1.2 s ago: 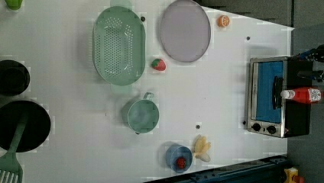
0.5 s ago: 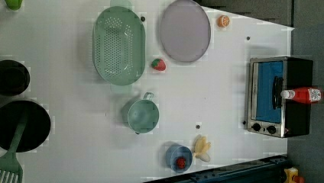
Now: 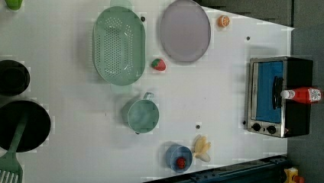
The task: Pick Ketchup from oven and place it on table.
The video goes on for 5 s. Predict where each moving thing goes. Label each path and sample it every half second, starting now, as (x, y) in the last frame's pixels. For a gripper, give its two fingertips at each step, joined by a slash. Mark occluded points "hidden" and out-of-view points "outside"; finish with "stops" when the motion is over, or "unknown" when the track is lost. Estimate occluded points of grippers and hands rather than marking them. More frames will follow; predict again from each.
red ketchup bottle: (303, 95) (303, 95) (303, 95) (303, 95) (302, 95) (304, 93) (315, 92) hidden (294, 83) (256, 98) (218, 109)
black robot gripper: outside outside (317, 87)/(321, 105) (311, 86)/(314, 107) (312, 85)/(312, 105) (313, 84)/(312, 103) outside outside (291, 59)/(311, 81) (252, 77)/(270, 94) (216, 91)/(231, 105)

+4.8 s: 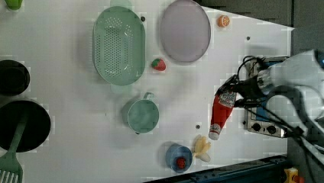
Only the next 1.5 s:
red ketchup bottle: (222, 111) (211, 106) (209, 105) (214, 106)
black robot gripper: (218, 93)/(234, 105) (215, 88)/(226, 104) (228, 78)/(238, 98) (256, 63)/(267, 86)

